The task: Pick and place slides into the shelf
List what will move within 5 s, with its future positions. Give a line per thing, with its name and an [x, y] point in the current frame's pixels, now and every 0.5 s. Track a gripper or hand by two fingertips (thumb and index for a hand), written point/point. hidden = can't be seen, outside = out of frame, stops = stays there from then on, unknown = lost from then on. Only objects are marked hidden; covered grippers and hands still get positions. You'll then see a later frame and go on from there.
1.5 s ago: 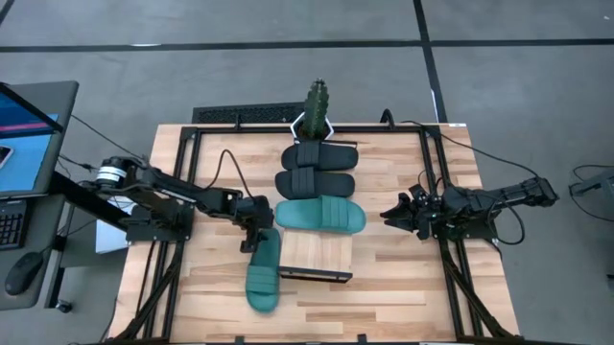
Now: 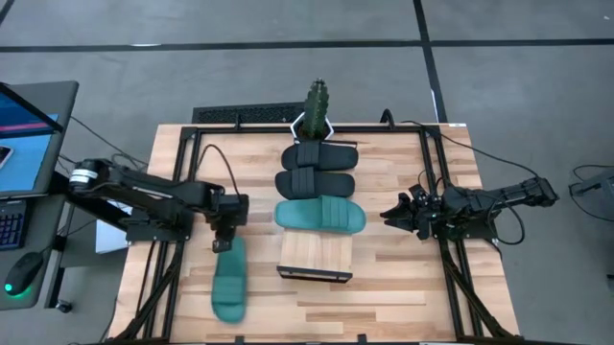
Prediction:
teal slide sandal: [229, 280] [236, 276] [242, 272] [248, 267] [240, 274] [254, 267] [287, 254] [312, 247] [322, 250] stops
robot's left gripper: [231, 238]/[231, 239] [232, 236]/[232, 236] [226, 233]/[226, 233] [226, 228]/[226, 228] [222, 229]/[222, 229] [224, 227]/[224, 227] [253, 223]/[253, 223] [272, 224]/[272, 224] [279, 229]/[279, 229] [275, 237]/[275, 237] [275, 240]/[275, 240]

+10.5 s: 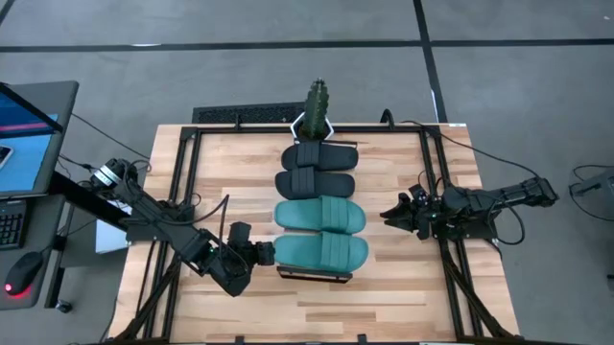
robot's left gripper: [274, 251]/[275, 251] [273, 251]/[275, 251] [270, 249]/[275, 249] [268, 247]/[278, 248] [252, 212]/[257, 218] [225, 191]/[228, 204] [224, 210]/[220, 223] [225, 221]/[220, 233] [230, 229]/[226, 241] stops
robot's right gripper: [385, 222]/[381, 217] [385, 222]/[381, 217] [385, 222]/[381, 217] [385, 222]/[381, 217] [385, 222]/[381, 217] [385, 222]/[381, 217] [385, 222]/[381, 216] [404, 247]/[395, 237] [409, 256]/[399, 247] stops

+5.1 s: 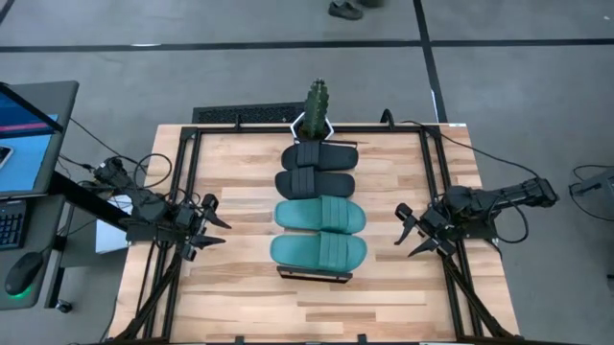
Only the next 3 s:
human hand: outside outside outside [1, 272]/[12, 262] [5, 269]/[24, 258] stops

